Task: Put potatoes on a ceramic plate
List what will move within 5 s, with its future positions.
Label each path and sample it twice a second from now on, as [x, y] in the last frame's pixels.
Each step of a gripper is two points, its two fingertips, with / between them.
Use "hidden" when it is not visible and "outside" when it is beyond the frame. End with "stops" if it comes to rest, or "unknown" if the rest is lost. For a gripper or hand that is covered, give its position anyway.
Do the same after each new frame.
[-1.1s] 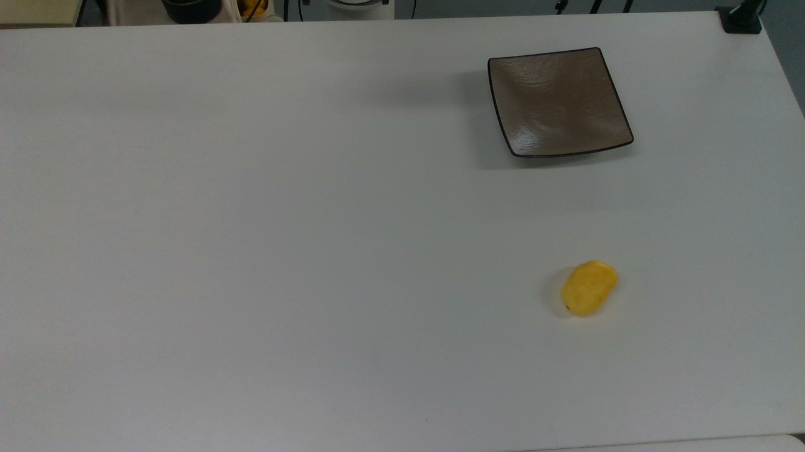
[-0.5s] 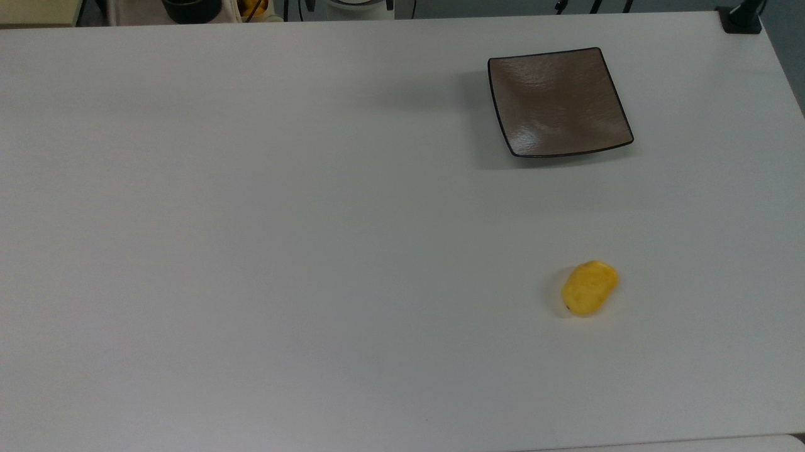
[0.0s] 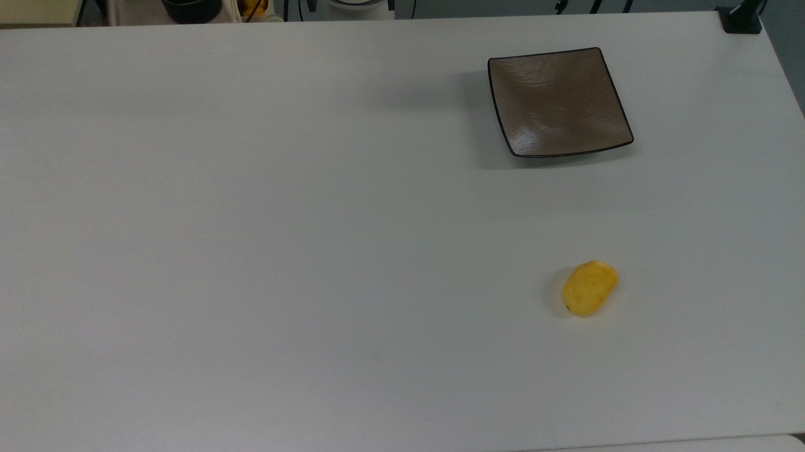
yellow potato: [590, 289] [590, 289] [590, 289] [590, 289] [590, 289] [590, 289] [590, 289] [589, 289] [589, 288] [586, 278] [554, 214]
gripper: [320, 6]/[390, 6] [358, 19]/[429, 15] [451, 48]/[525, 49] [525, 135]/[596, 148] [565, 209]/[632, 224] [569, 258]/[633, 269] [559, 278]/[620, 286] [559, 282]/[618, 289] [569, 290]/[607, 295] [574, 289]/[616, 294] [533, 226]/[580, 234]

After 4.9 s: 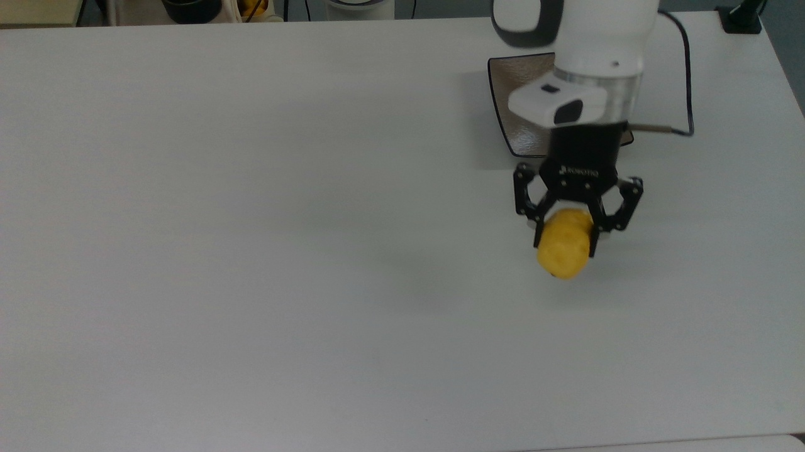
yellow potato: [565, 244] [515, 113] [502, 41] [531, 31] [545, 69] [550, 96] [556, 98] stops
gripper: [542, 249]/[589, 257] [490, 116]/[537, 118] [476, 40]/[518, 32] [513, 36]/[549, 26] [529, 74]/[563, 68] [535, 104]/[569, 98] [519, 92]/[571, 87] [436, 20]/[500, 28] outside/[393, 6] [326, 31]/[394, 27] [339, 36]/[407, 31]

